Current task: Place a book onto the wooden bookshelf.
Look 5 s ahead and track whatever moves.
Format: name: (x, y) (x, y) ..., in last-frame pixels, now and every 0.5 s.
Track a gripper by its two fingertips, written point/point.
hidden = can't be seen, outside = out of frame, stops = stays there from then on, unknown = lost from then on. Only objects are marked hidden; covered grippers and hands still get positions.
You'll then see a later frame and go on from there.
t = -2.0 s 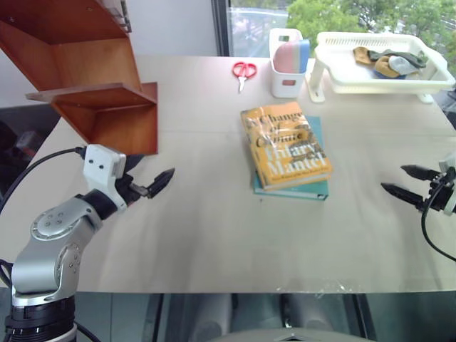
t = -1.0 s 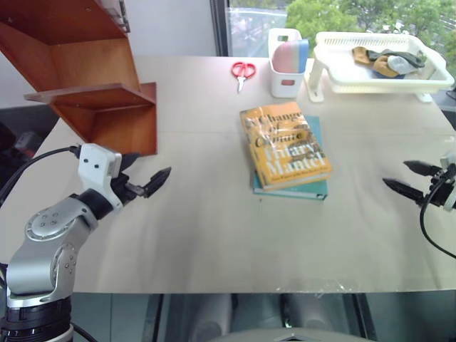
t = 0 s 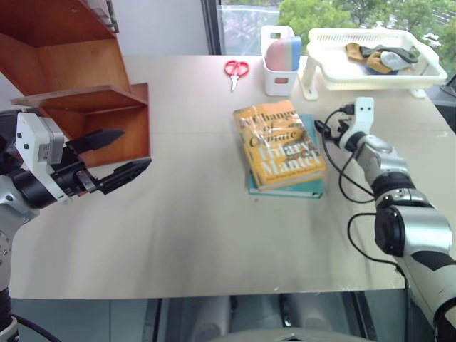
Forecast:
orange book: (279, 145) (263, 155) (244, 175) (240, 182) (243, 182) (247, 182) (253, 180) (253, 180) (254, 177) (263, 121) (227, 48)
teal book: (284, 155) (277, 162) (266, 175) (263, 180) (266, 180) (268, 180) stops
left gripper: (152, 159)/(125, 131) (149, 162)/(121, 134) (147, 164)/(120, 136) (158, 177)/(133, 149) (184, 196)/(164, 173) (217, 191)/(201, 187) (224, 172)/(217, 183) (228, 167)/(222, 180) (227, 169)/(224, 176) (244, 123)/(238, 121) (219, 45)/(216, 51)
right gripper: (315, 122)/(336, 121) (290, 136)/(307, 130) (270, 150)/(284, 139) (283, 149)/(298, 135) (329, 151)/(344, 132) (358, 204)/(366, 170) (356, 209)/(362, 172) (353, 209)/(359, 172) (352, 208)/(359, 172) (351, 182)/(361, 150) (340, 174)/(350, 143)

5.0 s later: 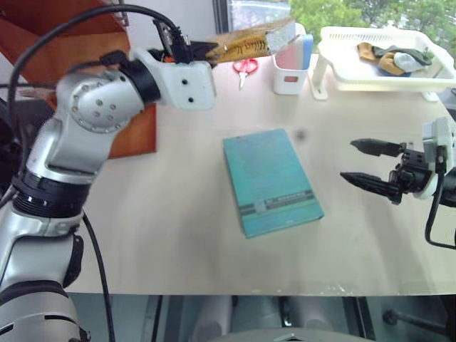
orange book: (227, 48) (182, 48) (90, 51) (72, 57) (66, 71) (77, 73) stops
left gripper: (219, 45)/(216, 51) (189, 41)/(185, 48) (78, 41)/(80, 55) (64, 46)/(66, 60) (71, 59)/(73, 73) (71, 52)/(74, 83) (39, 50)/(46, 93) (149, 74)/(137, 82) (259, 98)/(227, 71) (246, 103)/(212, 86) (232, 131)/(200, 123)
right gripper: (340, 174)/(350, 143) (334, 164)/(346, 134) (335, 144)/(343, 115) (351, 120)/(353, 89) (360, 102)/(362, 74) (357, 103)/(359, 76) (355, 97)/(356, 70) (361, 103)/(363, 77) (366, 110)/(369, 83) (366, 126)/(373, 101) (361, 149)/(374, 125)

